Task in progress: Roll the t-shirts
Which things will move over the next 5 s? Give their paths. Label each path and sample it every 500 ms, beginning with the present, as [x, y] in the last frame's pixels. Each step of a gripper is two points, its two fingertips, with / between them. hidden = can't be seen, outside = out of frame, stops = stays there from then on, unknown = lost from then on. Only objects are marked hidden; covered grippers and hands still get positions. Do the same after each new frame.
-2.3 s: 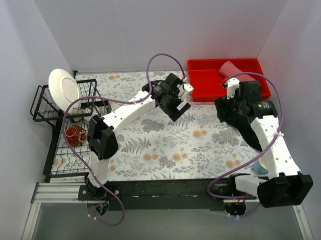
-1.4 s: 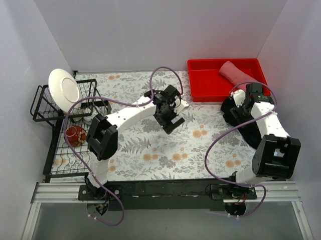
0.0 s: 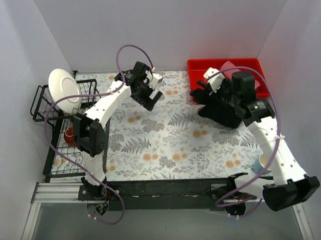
black t-shirt: [221, 107] [199, 119] [177, 131] [168, 136] [168, 136] [168, 136] [168, 136] [169, 135] [157, 122] [144, 114] [169, 140]
robot's left gripper: [139, 101]/[153, 110] [137, 97]/[151, 106] [131, 120]/[144, 129] [132, 133]/[143, 141] [133, 126]/[144, 134] [126, 92]/[142, 100] [109, 74]/[129, 77] [107, 86]/[125, 88] [86, 62]/[108, 62] [93, 59]/[113, 60] [107, 80]/[124, 81]
robot's right gripper: [218, 90]/[219, 90] [205, 98]/[208, 94] [201, 123]/[207, 114] [194, 123]/[200, 117] [222, 109]/[222, 109] [177, 127]/[181, 114] [160, 161]/[155, 150] [146, 159]/[145, 158] [125, 101]/[125, 101] [226, 45]/[226, 45] [220, 112]/[227, 104]

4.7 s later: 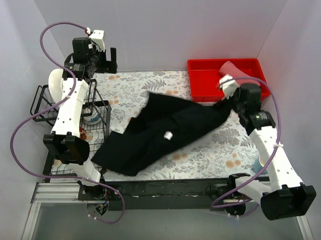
black t-shirt: [160, 133] [175, 144] [176, 145] [176, 145] [176, 145] [176, 145] [179, 143] [196, 133] [202, 129] [201, 130] [196, 128]
robot's left gripper: [98, 64]/[117, 66] [108, 80]/[125, 82] [95, 60]/[115, 59] [80, 57]/[102, 57] [80, 62]/[102, 61] [78, 65]/[100, 64] [81, 67]/[102, 66] [112, 72]/[130, 76] [143, 105]/[155, 111] [161, 106]/[169, 114] [160, 116]/[161, 117]
robot's right gripper: [236, 98]/[236, 98] [188, 114]/[192, 104] [129, 149]/[130, 143] [105, 156]/[106, 151] [107, 158]/[108, 153] [109, 159]/[110, 155] [119, 155]/[119, 155] [176, 100]/[176, 100] [229, 87]/[229, 87] [224, 99]/[224, 99] [225, 94]/[225, 94]

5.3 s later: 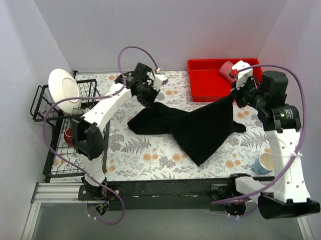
black t-shirt: [193, 126] [183, 129] [173, 132] [166, 134] [166, 134] [166, 134] [177, 119] [179, 100] [185, 120] [187, 128] [187, 122]
robot's left gripper: [151, 107]/[152, 107] [121, 117]/[123, 118] [121, 117]/[126, 121] [126, 138]/[131, 142] [129, 139]/[133, 142] [132, 131]/[133, 132] [132, 88]/[133, 89] [122, 58]/[123, 58] [120, 74]/[121, 75] [131, 71]/[139, 75] [140, 110]/[149, 116]
robot's right gripper: [232, 91]/[232, 91] [234, 130]/[234, 130] [232, 130]/[232, 130] [229, 129]/[229, 129] [228, 129]/[228, 129] [228, 128]/[228, 128] [245, 100]/[245, 100] [274, 53]/[274, 53] [270, 94]/[270, 94] [245, 79]/[245, 79] [243, 86]/[243, 86]

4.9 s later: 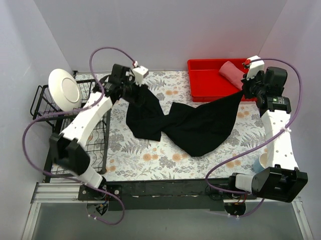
black t-shirt: [187, 121] [188, 122] [192, 120] [200, 119] [200, 120] [193, 123] [191, 124] stops
robot's left gripper: [135, 97]/[144, 102] [145, 131]/[153, 137] [152, 121]/[153, 122] [139, 102]/[139, 103] [139, 90]/[141, 92] [136, 102]/[142, 106] [136, 96]/[142, 99] [136, 92]/[142, 95] [139, 95]/[143, 96] [139, 96]/[143, 97] [139, 96]/[140, 96]
robot's right gripper: [244, 86]/[244, 86] [241, 89]/[241, 89] [244, 89]/[244, 89] [274, 79]/[274, 79] [255, 74]/[255, 74] [242, 84]/[242, 84] [239, 91]/[239, 91] [239, 94]/[239, 94] stops

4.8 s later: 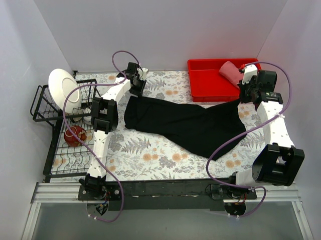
black t-shirt: [191, 125] [191, 120] [184, 102] [176, 89] [186, 96] [191, 98] [180, 76] [190, 70] [182, 117] [171, 132] [170, 145]
robot's left gripper: [138, 96]/[141, 97] [138, 96]/[139, 97] [119, 51]/[120, 52] [101, 50]/[103, 50] [76, 39]/[78, 40] [78, 21]/[80, 21] [98, 13]/[99, 14] [64, 29]/[66, 30] [27, 36]/[30, 37] [106, 33]/[107, 34] [140, 89]/[141, 90]
robot's right gripper: [240, 95]/[240, 95] [241, 93]/[241, 93] [263, 53]/[263, 53] [276, 47]/[276, 47] outside outside [313, 10]/[313, 10] outside outside [301, 56]/[301, 56] [249, 104]/[249, 104]

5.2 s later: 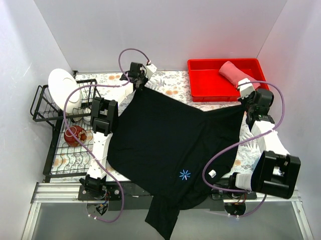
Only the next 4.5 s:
black t-shirt: [172, 151] [174, 135] [176, 128] [175, 130] [173, 130] [171, 133] [170, 137] [168, 141] stops
robot's left gripper: [140, 84]/[141, 84] [140, 69]/[141, 69] [143, 63]/[143, 63] [143, 72]/[144, 72] [140, 57]/[141, 58] [140, 72]/[140, 72] [132, 76]/[132, 77] [128, 87]/[128, 87] [124, 91]/[124, 92] [120, 76]/[124, 82]
robot's right gripper: [251, 100]/[251, 100] [257, 89]/[257, 89] [256, 85]/[256, 85] [235, 93]/[235, 93] [238, 106]/[238, 106] [239, 111]/[239, 111] [234, 127]/[234, 127] [228, 135]/[228, 135] [220, 145]/[220, 144] [220, 131]/[223, 128]

